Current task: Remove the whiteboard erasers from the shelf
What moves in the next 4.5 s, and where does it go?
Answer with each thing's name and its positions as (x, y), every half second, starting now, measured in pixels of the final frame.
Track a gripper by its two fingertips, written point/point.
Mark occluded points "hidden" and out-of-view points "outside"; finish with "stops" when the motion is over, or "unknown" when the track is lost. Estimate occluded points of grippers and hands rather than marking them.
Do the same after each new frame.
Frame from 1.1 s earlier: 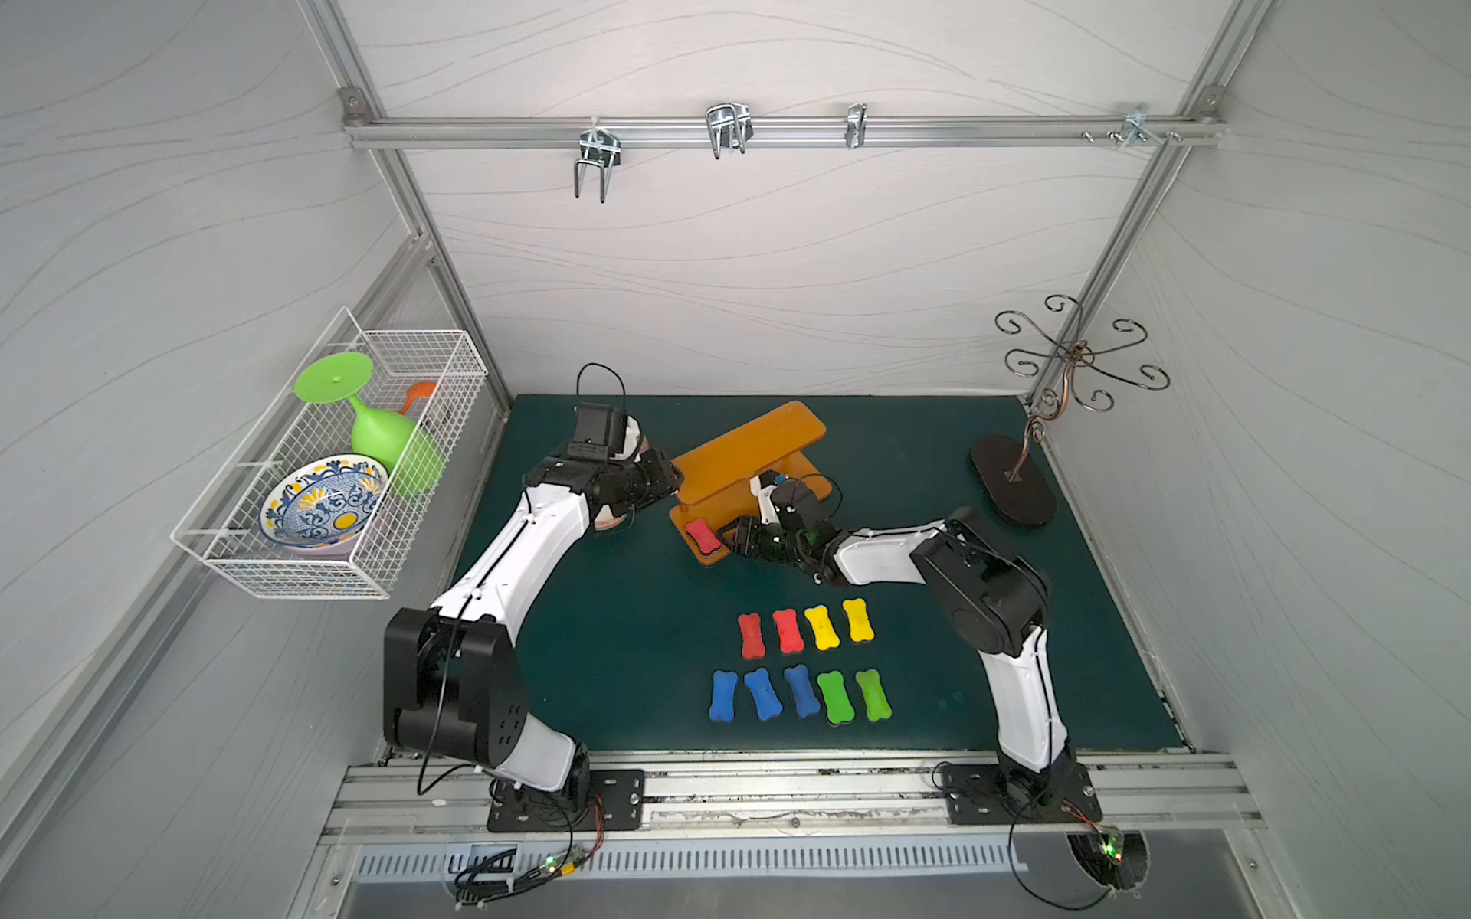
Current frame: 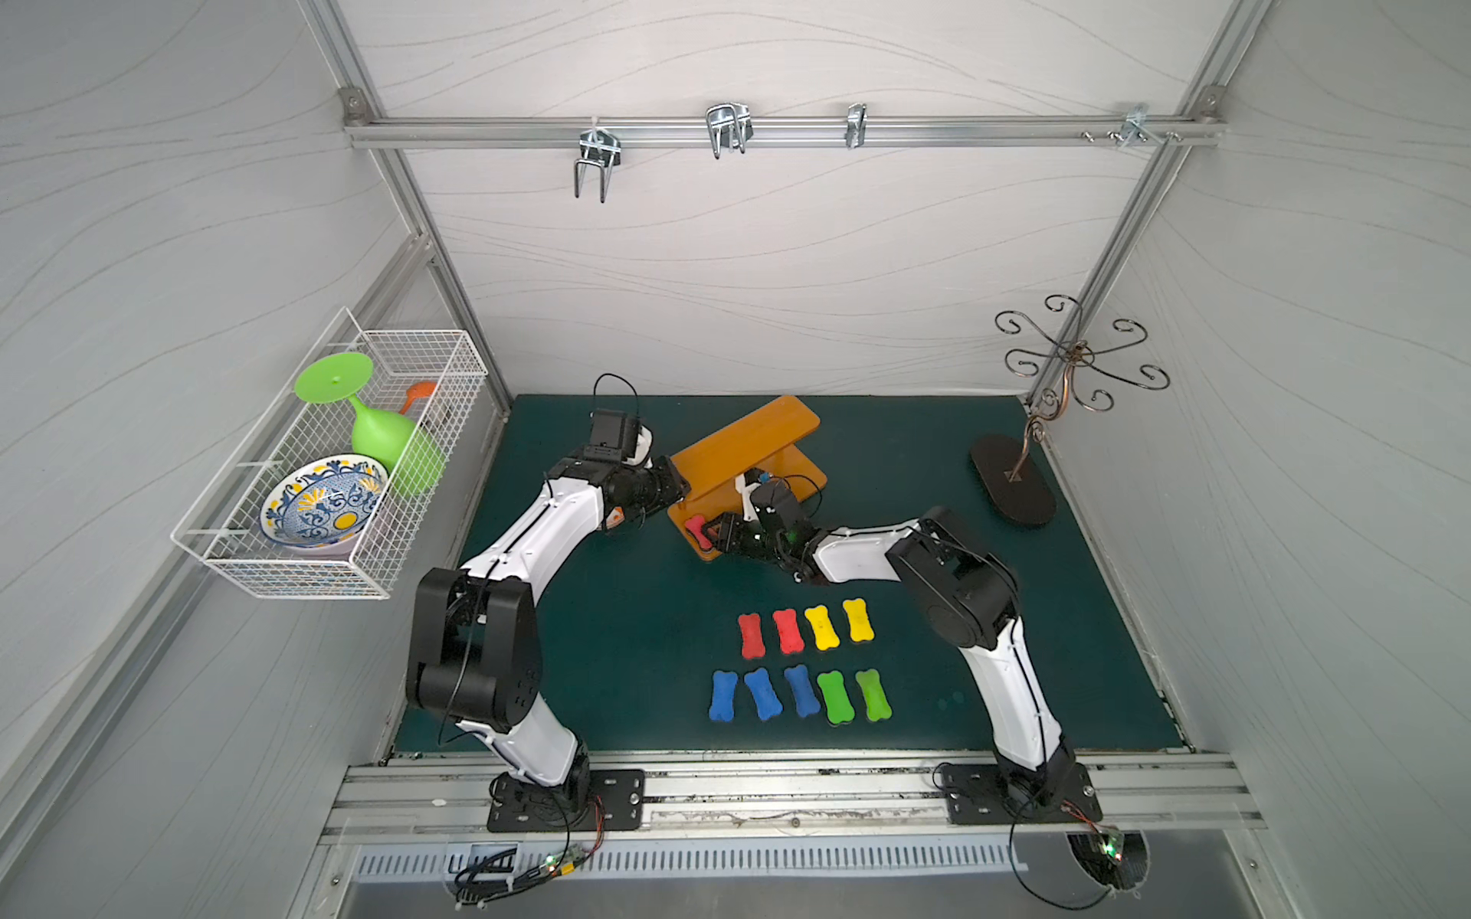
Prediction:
red bone-shaped eraser: (701, 533) (710, 549) (720, 564) (723, 611) (720, 623) (718, 630) (719, 638) stops
left gripper: (680, 496)/(683, 482) (673, 504)/(676, 490) (666, 511)/(670, 497) (661, 528)/(666, 516) (654, 529)/(660, 518) (652, 531)/(659, 520) (649, 532)/(656, 521) (647, 532)/(654, 521) (638, 558)/(643, 539) (625, 600)/(628, 570)
right gripper: (710, 542)/(706, 526) (721, 565)/(720, 548) (731, 588)/(735, 570) (735, 627)/(738, 608) (731, 640)/(735, 621) (727, 648)/(732, 627) (724, 654)/(728, 633) (728, 641)/(731, 621) (806, 590)/(805, 568) (908, 551)/(906, 524)

